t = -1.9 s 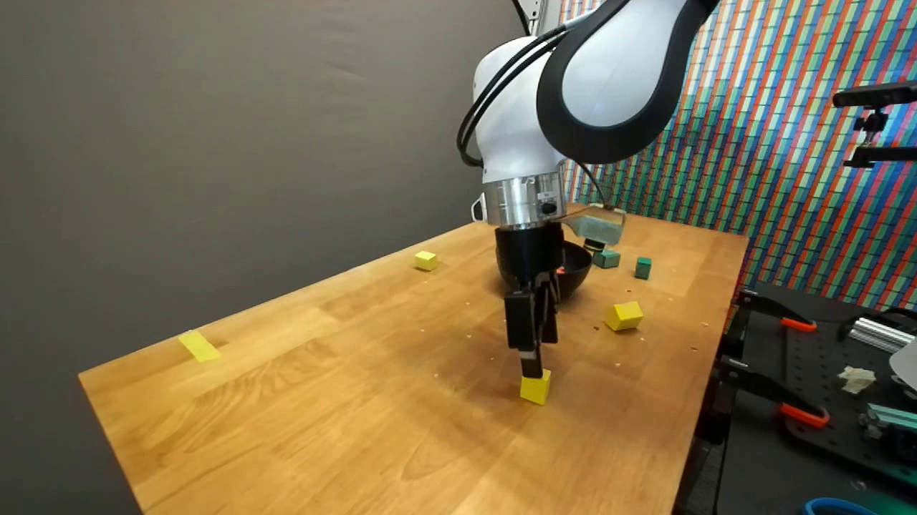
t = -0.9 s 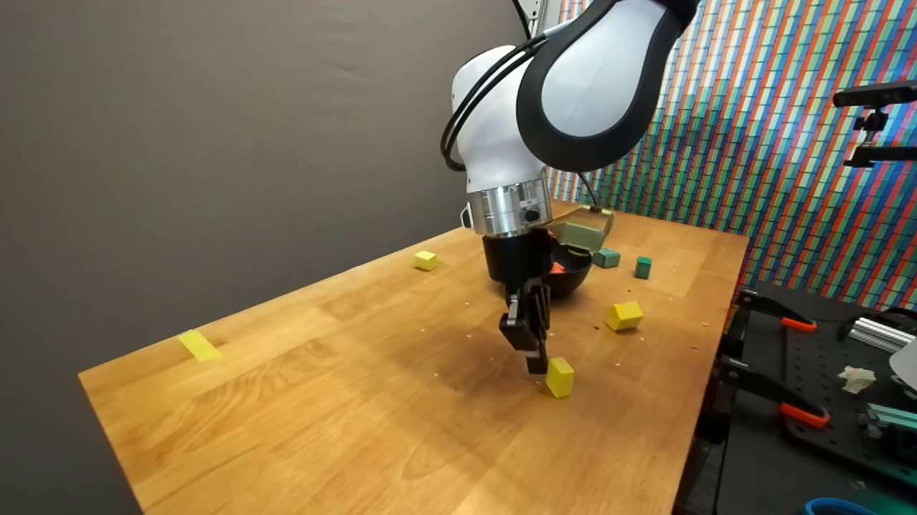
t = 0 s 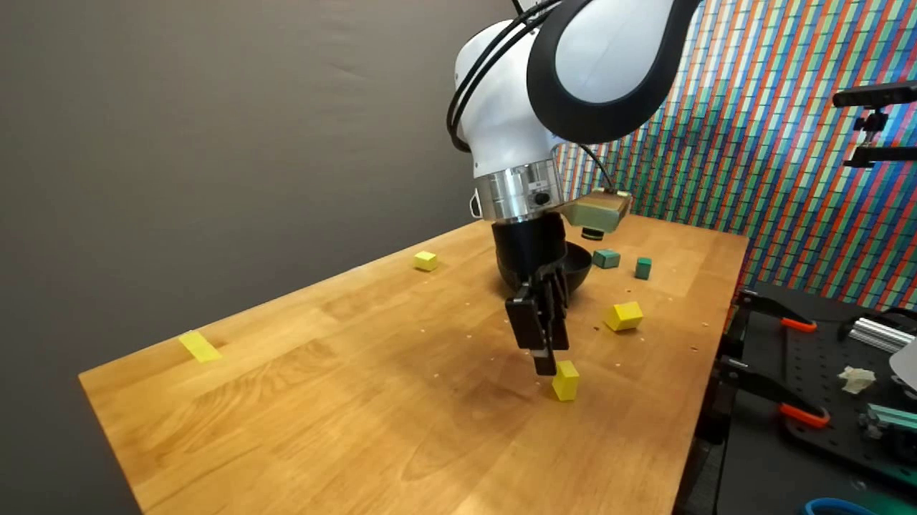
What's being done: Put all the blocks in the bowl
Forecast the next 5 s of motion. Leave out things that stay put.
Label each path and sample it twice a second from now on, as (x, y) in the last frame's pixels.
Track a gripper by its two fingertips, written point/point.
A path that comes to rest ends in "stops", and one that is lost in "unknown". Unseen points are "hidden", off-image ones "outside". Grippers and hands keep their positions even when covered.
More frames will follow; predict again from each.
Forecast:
yellow block: (565, 381) hidden (560, 383) (554, 382) (548, 380) (547, 379) (552, 387) (556, 393) (553, 367) (545, 304) (537, 241)
gripper: (559, 348)/(548, 371) (586, 380)/(578, 419) (583, 400)/(581, 414) (580, 404)/(579, 409) (559, 354)/(556, 386) (555, 326)/(557, 373) (558, 340)/(568, 390) (556, 355)/(571, 406) (549, 380)/(558, 406) (535, 322)/(536, 341) (534, 239)/(525, 250)

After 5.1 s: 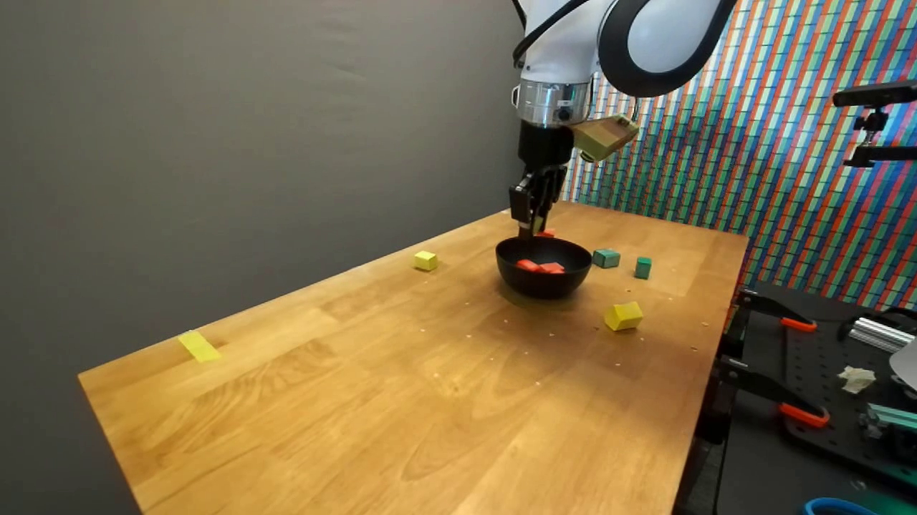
yellow block: (534, 225) (538, 264) (523, 267) stops
yellow wedge-shaped block: (623, 316) (623, 316) (623, 316) (623, 316) (623, 316) (623, 316) (623, 316) (623, 315) (615, 305) (589, 260) (574, 226)
gripper: (536, 231)/(525, 240) (560, 237)/(538, 249) (607, 248)/(565, 260) (685, 268)/(629, 278) (682, 279)/(626, 290) (663, 287)/(615, 303) (655, 310)/(608, 326) (637, 328)/(609, 338) (626, 319)/(604, 326) (605, 267)/(583, 273) (586, 239)/(564, 244)

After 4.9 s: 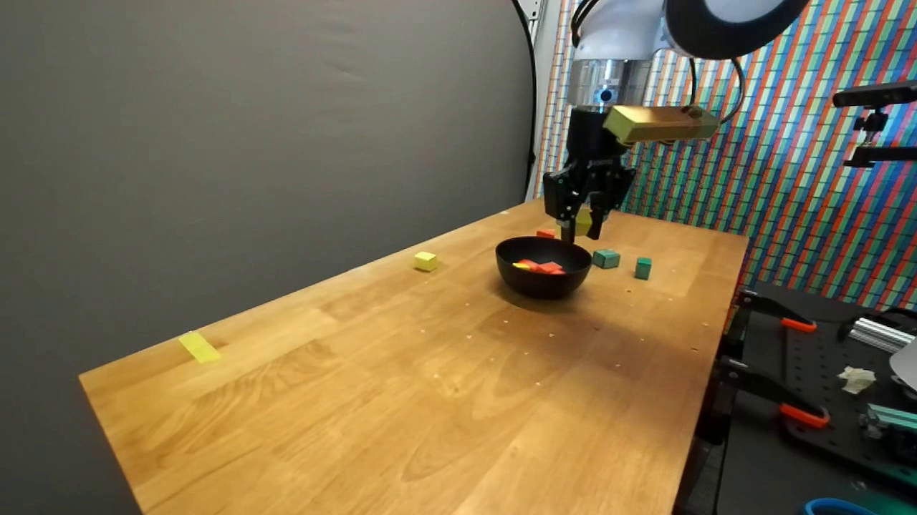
yellow wedge-shaped block: (577, 223) (554, 245) (533, 263) stops
pale yellow block: (426, 260) (426, 260) (426, 260) (426, 260) (426, 260) (426, 260) (426, 260) (429, 256) (445, 233) (462, 210) (486, 209)
gripper: (590, 237)/(568, 241) (550, 246)/(520, 251) (509, 188)/(463, 195) (501, 190)/(456, 197) (457, 200)/(421, 206) (465, 209)/(431, 220) (457, 222)/(429, 237) (439, 246)/(420, 260) (425, 251)/(415, 258) (433, 219)/(423, 225) (506, 190)/(493, 195)

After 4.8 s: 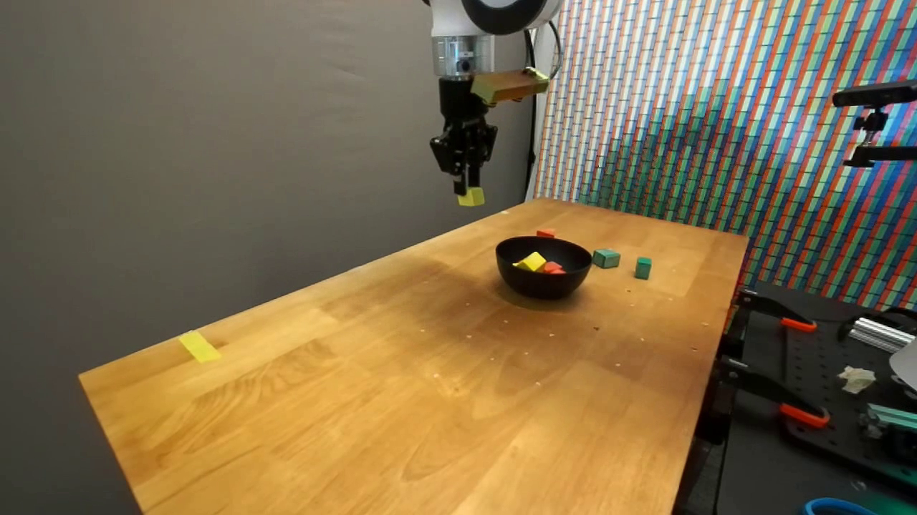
pale yellow block: (471, 196) (507, 229) (543, 262) stops
gripper: (474, 188)/(462, 193) (536, 214)/(523, 219) (547, 224)/(518, 231) (576, 186)/(535, 188) (566, 189)/(527, 194) (573, 197)/(538, 205) (565, 226)/(528, 230) (563, 235)/(527, 236) (550, 242)/(536, 242) (538, 205)/(537, 205) (556, 191)/(541, 191)

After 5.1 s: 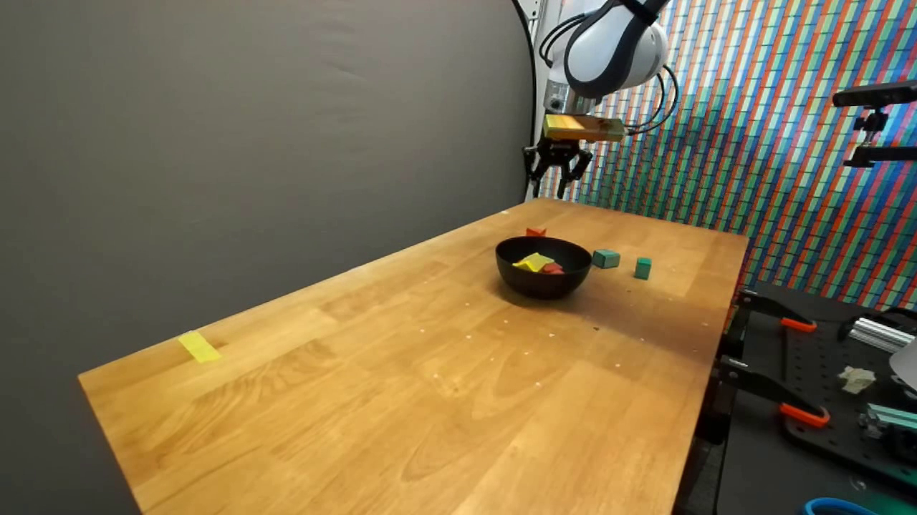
red block: (536, 235) (536, 235) (535, 233) (532, 230) (531, 217) (541, 199) (561, 228) (573, 262) stops
gripper: (558, 197)/(537, 196) (560, 215)/(522, 213) (551, 232)/(515, 230) (545, 244)/(526, 243) (537, 222)/(518, 222) (548, 199)/(527, 200) (574, 235)/(545, 237) (588, 216)/(543, 217) (629, 198)/(586, 199) (664, 176)/(630, 193) (655, 175)/(627, 192)

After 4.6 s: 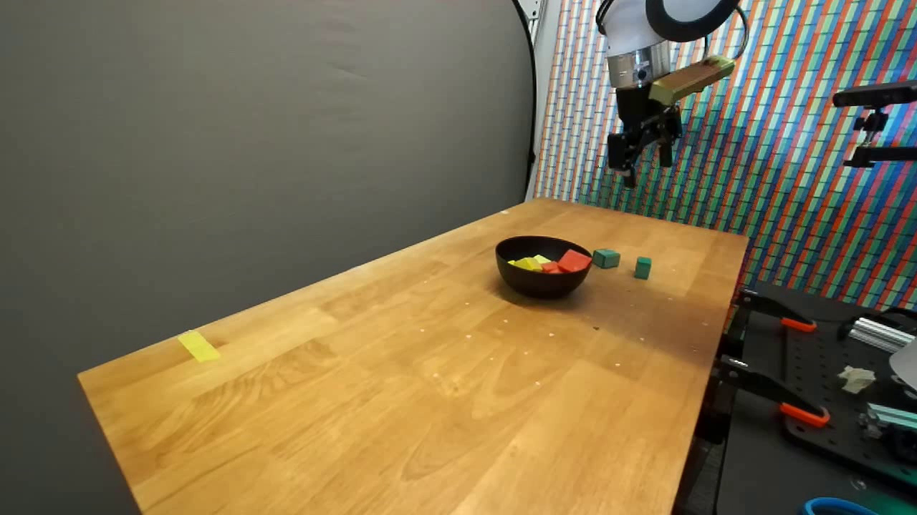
gripper: (664, 167)/(631, 187) (649, 181)/(622, 197) (635, 209)/(605, 212) (631, 228)/(592, 236) (630, 226)/(593, 237) (618, 220)/(579, 223) (620, 232)/(582, 237) (614, 248)/(582, 257) (600, 262)/(587, 264) (603, 259)/(601, 258) (609, 256)/(581, 248)

